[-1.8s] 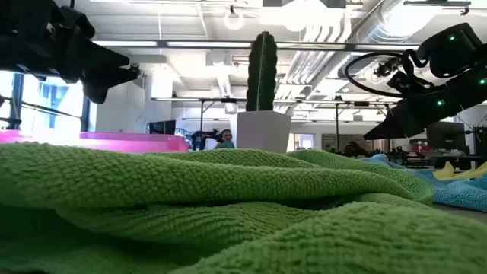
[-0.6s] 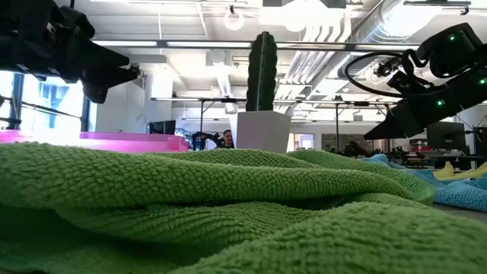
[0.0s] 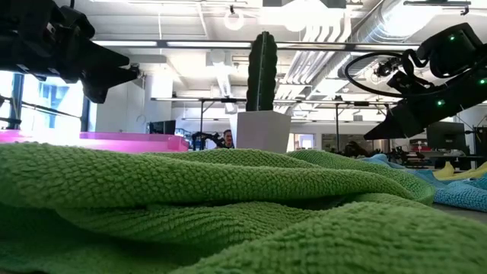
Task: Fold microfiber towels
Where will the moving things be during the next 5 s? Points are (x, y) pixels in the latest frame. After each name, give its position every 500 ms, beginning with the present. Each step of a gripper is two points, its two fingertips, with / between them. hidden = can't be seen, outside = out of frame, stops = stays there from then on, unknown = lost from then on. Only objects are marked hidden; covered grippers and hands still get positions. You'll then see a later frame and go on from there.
green microfiber towel: (217, 207) (217, 207) (217, 207) (217, 207) (217, 207) (217, 207) (217, 207) (192, 201) (129, 187) (67, 172) (63, 174)
robot's left gripper: (133, 71)/(126, 58) (135, 68)/(128, 55) (138, 48)/(135, 33) (153, 28)/(153, 16) (203, 46)/(208, 35) (248, 61)/(253, 45) (265, 62)/(261, 29) (300, 145)/(294, 118) (74, 244)/outside outside outside

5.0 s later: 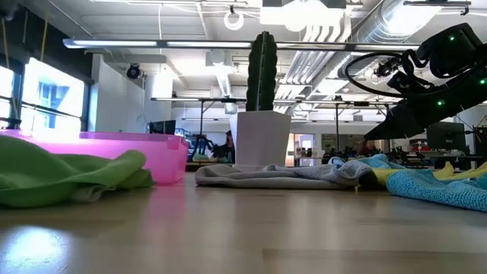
blue microfiber towel: (445, 190) (445, 190) (445, 190) (445, 190) (445, 190) (445, 190) (445, 190) (445, 190) (468, 187) (485, 184) (484, 183)
yellow microfiber towel: (435, 176) (435, 176) (435, 176) (435, 176) (435, 176) (435, 176) (435, 176) (435, 176) (444, 179) (449, 181) (447, 182)
robot's left gripper: outside (120, 26)/outside (199, 43)/(198, 19) (221, 60)/(225, 45) (230, 60)/(235, 46) (252, 52)/(262, 36) (255, 68)/(266, 55) (258, 72)/(267, 60) (256, 75)/(264, 62) (254, 76)/(261, 66) (211, 110)/(214, 108)
robot's right gripper: (363, 139)/(367, 137) (363, 139)/(367, 137) (363, 139)/(367, 137) (355, 123)/(361, 133) (351, 114)/(355, 123) (344, 78)/(344, 91) (369, 109)/(373, 124) (415, 157)/(419, 169) outside outside (353, 109)/(355, 117)

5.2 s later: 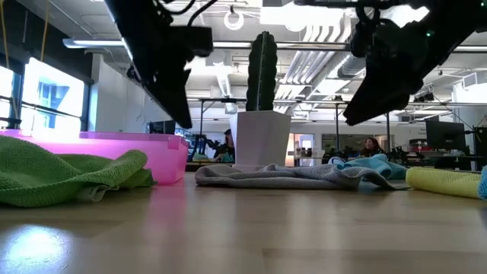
gray microfiber towel: (295, 177) (295, 177) (295, 177) (295, 177) (296, 177) (297, 172) (296, 153) (294, 140) (296, 140) (303, 139) (322, 126)
robot's left gripper: (183, 127)/(186, 128) (193, 138)/(199, 139) (176, 142)/(180, 146) (196, 121)/(200, 124) (210, 101)/(215, 102) (210, 101)/(215, 102) (240, 78)/(248, 73) (298, 61)/(307, 58) (321, 56)/(323, 52) (275, 121)/(267, 123) (251, 140)/(245, 146)
robot's right gripper: (344, 119)/(347, 126) (321, 151)/(331, 156) (318, 158)/(330, 162) (321, 171)/(333, 173) (319, 183)/(327, 183) (311, 163)/(312, 163) (318, 85)/(318, 85) (318, 44)/(318, 44) (328, 41)/(328, 41) (343, 54)/(343, 54) outside

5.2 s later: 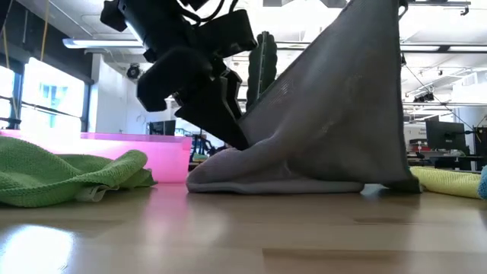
gray microfiber towel: (332, 119) (332, 123) (331, 121) (324, 121) (328, 128) (340, 131) (335, 120) (325, 118) (311, 116) (305, 118) (306, 123)
robot's left gripper: (248, 141)/(243, 146) (218, 156)/(213, 159) (224, 139)/(224, 139) (226, 106)/(226, 106) (246, 90)/(245, 89) (257, 75)/(248, 75) outside (313, 23)/(308, 9) (244, 110)/(228, 100) (209, 149)/(195, 146) (212, 151)/(202, 150)
robot's right gripper: outside outside (388, 3)/(388, 3) (371, 16)/(371, 16) (371, 27)/(371, 27) (381, 22)/(381, 22) outside outside outside outside (340, 6)/(340, 6)

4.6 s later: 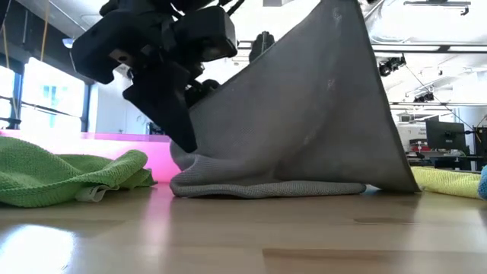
gray microfiber towel: (304, 119) (306, 124) (305, 126) (292, 116) (285, 106) (280, 107) (279, 116) (265, 116) (259, 99) (262, 88) (268, 93)
robot's left gripper: (206, 151)/(192, 148) (212, 152)/(205, 152) (203, 149)/(202, 149) (202, 79)/(202, 79) (220, 37)/(220, 37) (206, 38)/(206, 38) (171, 62)/(171, 62) (201, 58)/(201, 58) (212, 29)/(212, 29) (215, 20)/(215, 20) (210, 52)/(210, 52)
robot's right gripper: outside (341, 6)/(341, 6) (344, 22)/(344, 22) (328, 4)/(328, 4) (325, 12)/(325, 12) (353, 26)/(353, 26) (396, 82)/(396, 82) (334, 65)/(334, 65) (324, 46)/(324, 46) (322, 28)/(322, 28) (322, 44)/(322, 44)

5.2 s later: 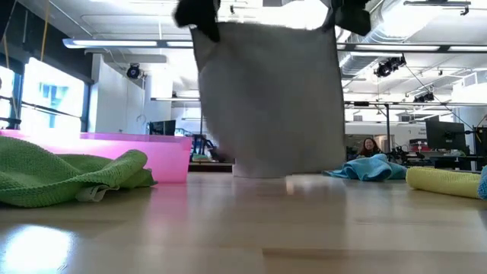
gray microfiber towel: (269, 96) (265, 99) (265, 83) (266, 92) (270, 97) (288, 110) (272, 88) (310, 118) (293, 141) (304, 166) (304, 177)
robot's left gripper: (215, 36)/(215, 36) (219, 24)/(219, 24) (198, 32)/(198, 32) (226, 13)/(226, 13) (225, 10)/(225, 10) (227, 30)/(227, 30) (231, 15)/(231, 15) (213, 78)/(213, 78) (183, 99)/(183, 99) (222, 131)/(222, 131) (243, 140)/(243, 140)
robot's right gripper: (322, 27)/(322, 27) (323, 29)/(323, 29) (357, 52)/(357, 52) (330, 41)/(330, 41) (328, 32)/(328, 32) (362, 58)/(362, 58) (348, 50)/(348, 50) (443, 36)/(443, 36) (459, 94)/(459, 94) (422, 147)/(422, 147) (405, 171)/(405, 171)

